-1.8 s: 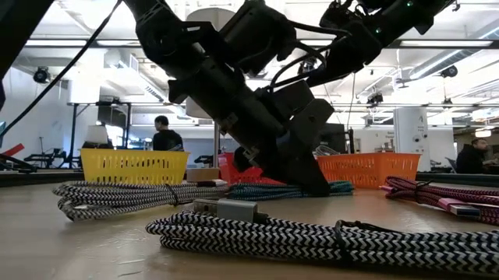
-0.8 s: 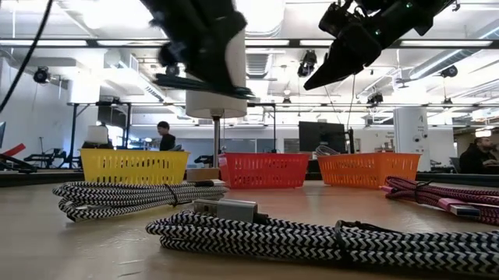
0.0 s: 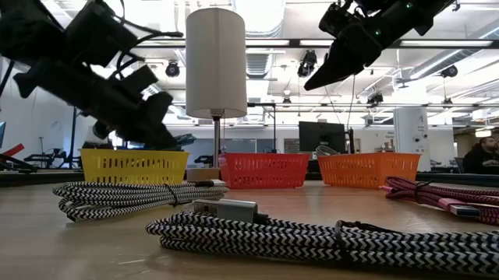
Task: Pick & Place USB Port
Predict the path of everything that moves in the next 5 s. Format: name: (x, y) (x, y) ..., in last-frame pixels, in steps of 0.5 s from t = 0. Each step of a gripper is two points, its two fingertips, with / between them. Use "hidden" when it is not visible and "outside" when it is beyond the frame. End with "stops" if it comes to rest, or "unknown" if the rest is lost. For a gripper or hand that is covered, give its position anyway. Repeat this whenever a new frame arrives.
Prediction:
teal braided USB cable: (154, 146) (154, 154) (152, 157) stops
robot's left gripper: (172, 140)/(173, 140) (170, 140)/(174, 140) (185, 113)/(193, 111) (213, 68)/(219, 67) (230, 69)/(235, 66) (233, 63)/(238, 60) (236, 55)/(240, 53) (238, 47)/(243, 45) stops
robot's right gripper: (307, 86)/(306, 88) (307, 87)/(306, 88) (309, 89)/(309, 92) (355, 113)/(354, 118) (409, 94)/(407, 106) outside outside outside outside outside outside

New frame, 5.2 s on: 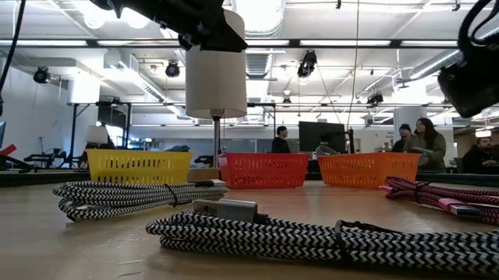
teal braided USB cable: hidden (493, 149) (400, 62) (346, 41) (323, 29) (308, 35) (296, 44) (300, 62) stops
robot's left gripper: (239, 45)/(244, 44) (239, 45)/(244, 43) (247, 45)/(249, 40) (269, 57)/(270, 49) (275, 56)/(277, 48) (283, 42)/(286, 34) (285, 44)/(287, 36) (284, 47)/(286, 39) (284, 45)/(286, 37) (283, 51)/(286, 40) (304, 53)/(309, 43)
robot's right gripper: outside outside (370, 30)/(370, 31) (328, 28)/(328, 28) outside/(312, 1) (294, 7)/(294, 8) (287, 16)/(286, 17) (290, 36)/(290, 37) stops

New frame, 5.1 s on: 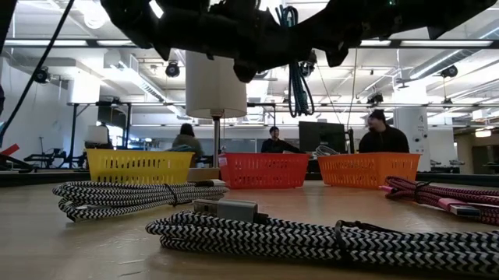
teal braided USB cable: (296, 61) (284, 79) (213, 94) (156, 110) (144, 134) (145, 147) (148, 152) stops
robot's left gripper: (305, 52)/(308, 45) (298, 71)/(300, 69) (230, 81)/(231, 80) (172, 110)/(173, 110) (152, 142)/(153, 142) (152, 153)/(155, 153) (169, 132)/(174, 132) (201, 107)/(205, 100) (206, 81)/(208, 70) (223, 107)/(226, 97) (242, 97)/(242, 86)
robot's right gripper: (287, 36)/(287, 37) (288, 37)/(288, 45) (290, 44)/(289, 55) (290, 44)/(289, 55) (290, 44)/(289, 55) (290, 45)/(289, 55) (290, 45)/(290, 55) (291, 48)/(291, 59) (291, 48)/(291, 58) (290, 50)/(289, 59) (292, 60)/(292, 68)

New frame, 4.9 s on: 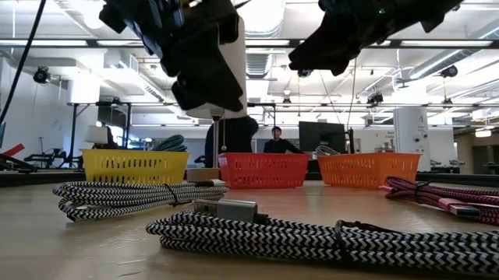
pink braided USB cable: hidden hidden hidden hidden hidden hidden (204, 62) (231, 103) (258, 144) (260, 154) (261, 160)
robot's left gripper: (242, 104)/(243, 93) (161, 84)/(142, 65) outside outside outside outside (232, 64)/(232, 62) (265, 94)/(267, 93) (264, 137)/(266, 137) (262, 147)/(265, 147) (259, 146)/(266, 147)
robot's right gripper: (290, 58)/(290, 66) (294, 63)/(293, 71) (294, 63)/(293, 71) (294, 64)/(294, 71) (294, 64)/(294, 71) (294, 64)/(294, 71) (294, 65)/(294, 72) (344, 76)/(342, 84) (358, 94)/(356, 100) (357, 94)/(357, 102) (362, 105)/(363, 113)

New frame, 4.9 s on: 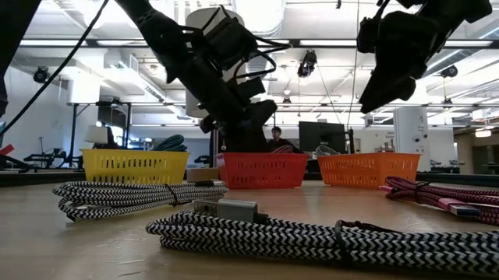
pink braided USB cable: (451, 200) (451, 200) (451, 200) (451, 200) (431, 173) (407, 140) (382, 107) (363, 75) (345, 44) (328, 40) (311, 35)
robot's left gripper: (257, 149)/(265, 149) (282, 117)/(289, 117) (279, 114)/(285, 114) (279, 114)/(284, 115) (281, 111)/(286, 113) (281, 111)/(286, 113) (278, 98)/(283, 98) (272, 64)/(275, 61) (281, 48)/(284, 39) (280, 49)/(284, 40) (284, 37)/(288, 28)
robot's right gripper: (361, 103)/(363, 111) (376, 113)/(379, 124) (384, 150)/(395, 160) (393, 191)/(407, 197) (379, 190)/(392, 195) (382, 188)/(382, 188) (329, 91)/(329, 92) (345, 58)/(345, 58) (326, 17)/(326, 17) outside outside

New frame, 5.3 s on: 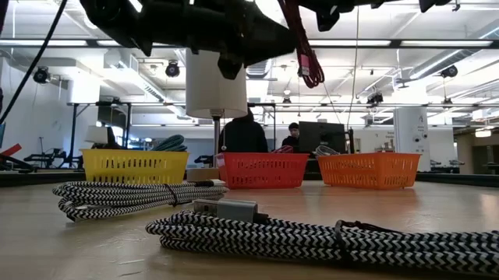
pink braided USB cable: (301, 33) (301, 37) (300, 42) (291, 54) (267, 78) (251, 109) (257, 142) (266, 156) stops
robot's left gripper: (290, 44)/(294, 36) (298, 36)/(302, 27) (298, 39)/(299, 37) (297, 46)/(297, 46) (277, 63)/(277, 62) (243, 115)/(244, 115) (248, 135)/(250, 134) (248, 130)/(254, 129) (267, 104)/(272, 98) (219, 122)/(221, 112) (179, 149)/(187, 139)
robot's right gripper: outside outside outside/(284, 2) (289, 13)/(287, 18) (310, 43)/(307, 48) (317, 35)/(316, 40) (317, 37)/(315, 42) (318, 38)/(316, 42) (335, 58)/(332, 64) (337, 70)/(336, 76) (338, 72)/(336, 78)

